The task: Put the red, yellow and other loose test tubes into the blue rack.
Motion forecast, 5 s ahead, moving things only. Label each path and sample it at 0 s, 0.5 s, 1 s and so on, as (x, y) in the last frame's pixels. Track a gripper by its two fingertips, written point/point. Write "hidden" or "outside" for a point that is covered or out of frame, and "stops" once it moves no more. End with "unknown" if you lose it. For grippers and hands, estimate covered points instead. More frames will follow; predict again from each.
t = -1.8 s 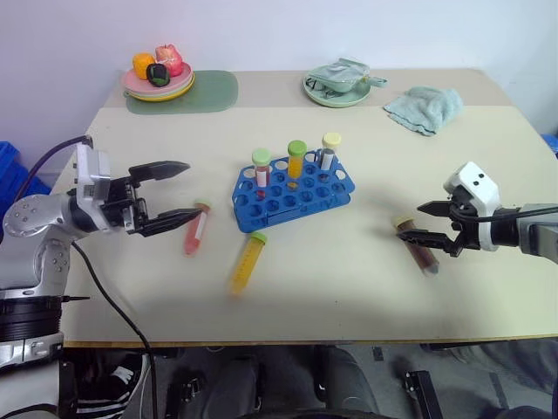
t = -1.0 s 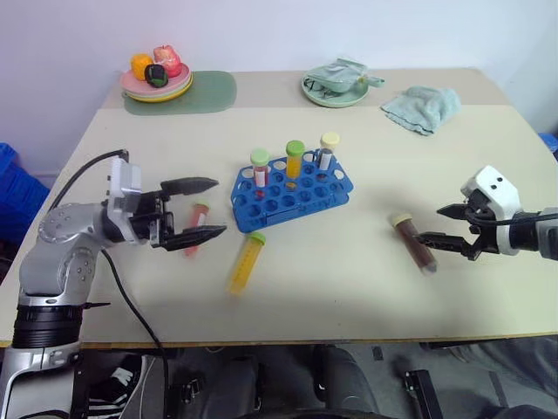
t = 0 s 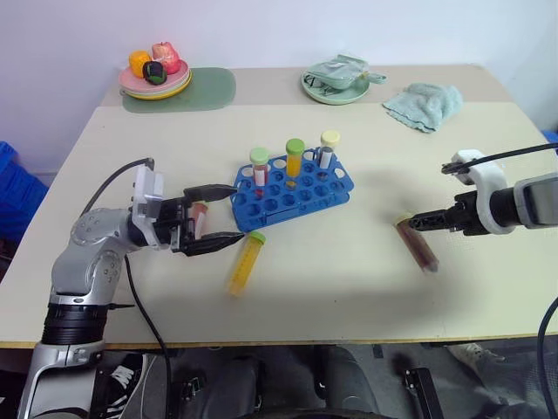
brown test tube with cream cap: (417, 243) (417, 243) (418, 244) (418, 244) (419, 243) (416, 243) (403, 225) (399, 167) (375, 134) (345, 144) (339, 155)
red test tube with pale green cap: (195, 227) (196, 227) (197, 227) (197, 227) (196, 227) (196, 227) (198, 227) (193, 228) (187, 230) (182, 231) (182, 231)
left gripper: (238, 189)/(245, 235) (241, 193)/(249, 238) (243, 197)/(252, 241) (242, 201)/(251, 246) (242, 204)/(251, 249) (242, 204)/(251, 249) (239, 202)/(249, 248) (229, 185)/(239, 229) (221, 170)/(230, 213) stops
right gripper: (425, 217)/(408, 223) (423, 230)/(402, 238) (423, 239)/(398, 248) (426, 240)/(399, 251) (427, 239)/(404, 250) (423, 239)/(406, 249) (410, 221)/(393, 231) (407, 168)/(383, 173) (383, 138)/(356, 139) (354, 147)/(330, 147) (348, 155)/(325, 158)

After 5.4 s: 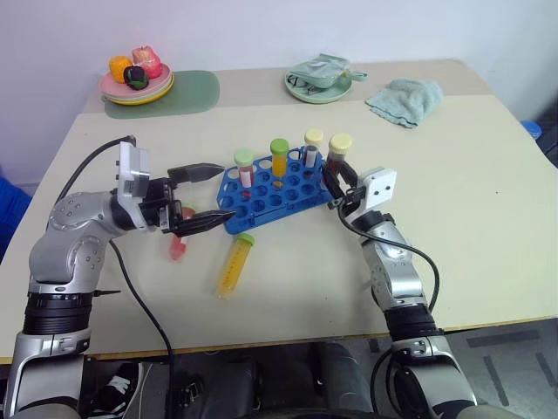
brown test tube with cream cap: (334, 164) (331, 163) (328, 161) (329, 169) (329, 176) (332, 177) (337, 178) stops
left gripper: (225, 168)/(236, 212) (223, 171)/(234, 214) (221, 174)/(231, 217) (221, 173)/(231, 217) (221, 173)/(232, 217) (223, 186)/(237, 223) (225, 209)/(247, 235) (229, 226)/(251, 243) (239, 236)/(259, 245) (235, 239)/(255, 250) (237, 246)/(260, 256)
right gripper: (344, 161)/(322, 167) (340, 160)/(319, 166) (337, 159)/(316, 165) (347, 150)/(319, 160) (359, 136)/(321, 150) (376, 135)/(343, 158) (369, 170)/(351, 208) (363, 177)/(347, 218) (356, 180)/(340, 220) (359, 186)/(342, 225) (364, 196)/(349, 237)

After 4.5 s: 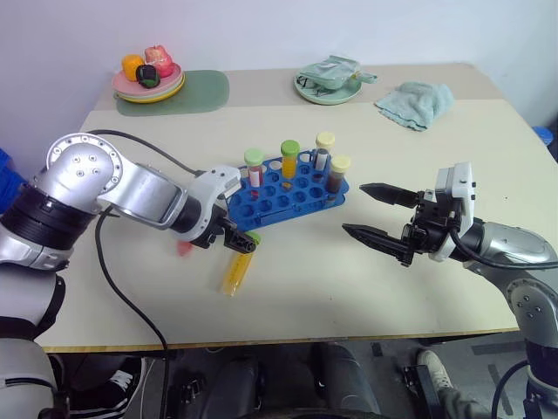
yellow test tube with green cap: (240, 264) (242, 263) (244, 263) (248, 264) (253, 265) (246, 261) (257, 233) (280, 194) (296, 175) (310, 168) (316, 172)
left gripper: (235, 239)/(255, 250) (237, 246)/(260, 256) (239, 253)/(265, 263) (243, 258)/(266, 267) (246, 260)/(263, 266) (241, 256)/(256, 262) (251, 228)/(266, 236) (271, 190)/(288, 203) (288, 169)/(304, 184) (303, 159)/(320, 174) (310, 162)/(327, 175)
right gripper: (359, 186)/(342, 225) (364, 196)/(349, 237) (368, 207)/(357, 249) (371, 213)/(362, 256) (371, 211)/(361, 254) (371, 209)/(361, 251) (372, 205)/(361, 246) (378, 195)/(364, 236) (385, 188)/(368, 226) (391, 183)/(370, 219) (395, 183)/(373, 217)

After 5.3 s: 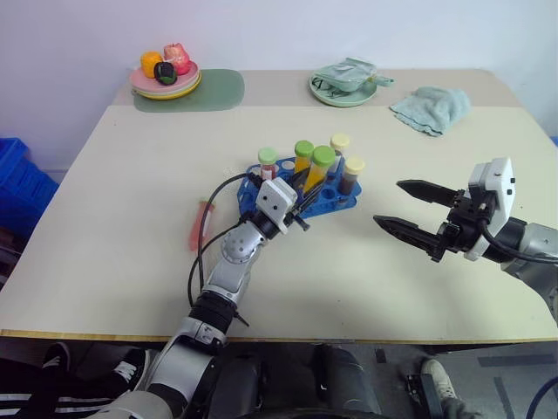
yellow test tube with green cap: (316, 175) (316, 173) (319, 177) (317, 182) (315, 186) (313, 189) (312, 189) (311, 189) (312, 188) (307, 188) (303, 188)
left gripper: (310, 168)/(325, 180) (309, 166)/(325, 177) (313, 170)/(330, 180) (311, 171)/(330, 184) (309, 171)/(330, 187) (303, 168)/(335, 196) (292, 169)/(325, 195) (238, 183)/(273, 203) (198, 198)/(233, 212) (191, 203)/(220, 216) (183, 207)/(207, 220)

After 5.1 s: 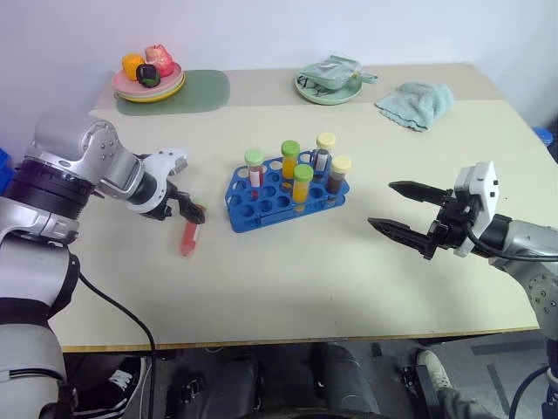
brown test tube with cream cap: (337, 178) (337, 178) (337, 178) (337, 178) (338, 179) (344, 181) stops
red test tube with pale green cap: (192, 230) (191, 229) (190, 228) (189, 223) (186, 198) (231, 160) (272, 163) (276, 180) (273, 185) (273, 184) (274, 189)
left gripper: (181, 208)/(204, 221) (182, 216)/(201, 226) (183, 225)/(199, 231) (182, 221)/(197, 226) (180, 197)/(197, 204) (222, 160)/(246, 170) (263, 155)/(287, 164) (269, 175)/(289, 182) (264, 182)/(285, 189) (264, 182)/(285, 187) (257, 171)/(286, 188)
right gripper: (388, 184)/(367, 219) (388, 185)/(367, 220) (388, 184)/(366, 219) (390, 186)/(368, 220) (394, 196)/(374, 231) (399, 200)/(380, 235) (405, 200)/(385, 234) (405, 191)/(385, 227) (405, 189)/(384, 224) stops

